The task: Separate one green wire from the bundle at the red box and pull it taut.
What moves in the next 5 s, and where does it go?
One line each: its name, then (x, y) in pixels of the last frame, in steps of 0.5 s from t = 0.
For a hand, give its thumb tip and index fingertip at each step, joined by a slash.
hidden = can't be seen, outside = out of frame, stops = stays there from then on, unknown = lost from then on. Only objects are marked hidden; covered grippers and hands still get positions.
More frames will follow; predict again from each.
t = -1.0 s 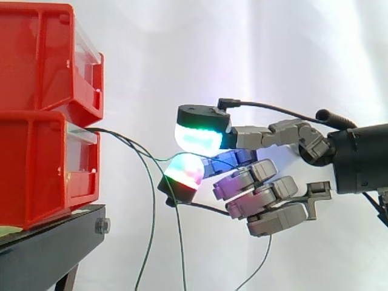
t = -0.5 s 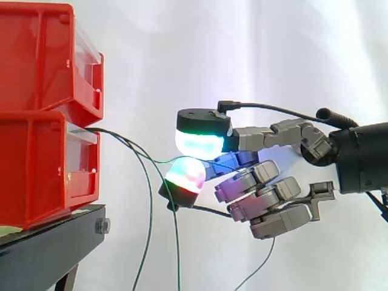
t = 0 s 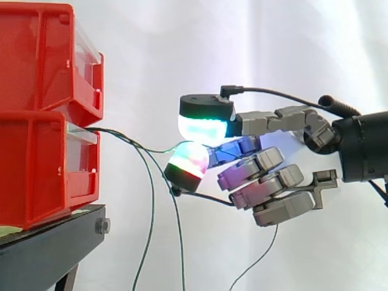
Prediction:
green wire: (216, 149) (226, 149) (236, 149) (239, 147) (240, 146) (238, 153) (235, 161) (231, 164) (228, 166) (226, 169) (227, 173)
robot hand with glowing fingertips: (197, 135)/(193, 151) (211, 136)/(208, 153) (225, 137)/(223, 155) (229, 136)/(227, 156) (230, 133)/(227, 156) (232, 141)/(229, 162) (235, 151)/(232, 170) (235, 156)/(229, 173) (234, 160)/(225, 175) (233, 163)/(223, 178) (235, 167)/(224, 182)

